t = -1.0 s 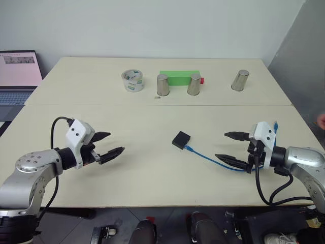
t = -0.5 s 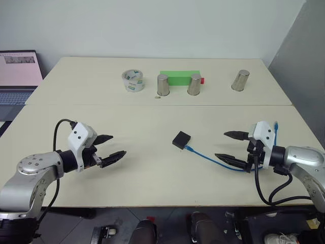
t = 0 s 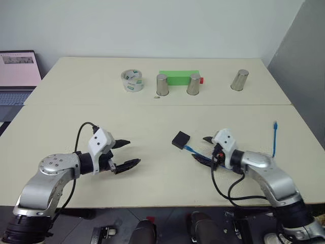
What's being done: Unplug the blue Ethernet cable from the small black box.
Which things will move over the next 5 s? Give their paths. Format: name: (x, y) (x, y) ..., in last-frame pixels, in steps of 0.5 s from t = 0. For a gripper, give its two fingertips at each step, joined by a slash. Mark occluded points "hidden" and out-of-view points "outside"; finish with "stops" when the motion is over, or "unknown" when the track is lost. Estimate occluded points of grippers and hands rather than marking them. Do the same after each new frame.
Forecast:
small black box: (181, 140) (181, 140) (169, 135) (159, 142) (153, 142) (154, 146) (159, 151) (160, 153) stops
blue Ethernet cable: (240, 161) (240, 161) (236, 153) (226, 148) (222, 148) (223, 149) (226, 152) (226, 154) stops
left gripper: (131, 142)/(141, 160) (137, 143)/(146, 161) (141, 146)/(150, 159) (153, 142)/(159, 150) (158, 144)/(160, 149) (159, 147)/(161, 152) (163, 151)/(165, 159) (164, 153)/(165, 161) stops
right gripper: (203, 138)/(191, 155) (189, 145)/(185, 152) (180, 138)/(179, 142) (170, 141)/(172, 146) (166, 141)/(168, 147) (167, 143)/(170, 155) (171, 150)/(170, 164) (170, 151)/(169, 163) (169, 153)/(168, 161) (170, 154)/(169, 162) (171, 155)/(169, 164)

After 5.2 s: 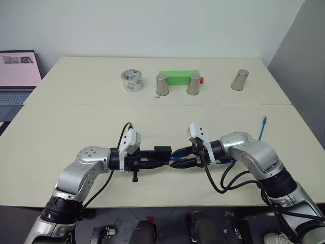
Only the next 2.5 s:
small black box: (162, 155) (162, 157) (157, 155) (146, 145) (120, 113) (115, 117)
blue Ethernet cable: (227, 156) (227, 158) (236, 153) (244, 148) stops
left gripper: (165, 155)/(167, 163) (165, 156)/(167, 164) (160, 155)/(161, 162) (148, 144)/(150, 151) (121, 111)/(126, 115) (114, 114)/(123, 118)
right gripper: (171, 155)/(170, 165) (172, 158)/(171, 164) (188, 137)/(186, 142) (201, 116)/(197, 122) (190, 114)/(182, 131) (183, 113)/(175, 131)

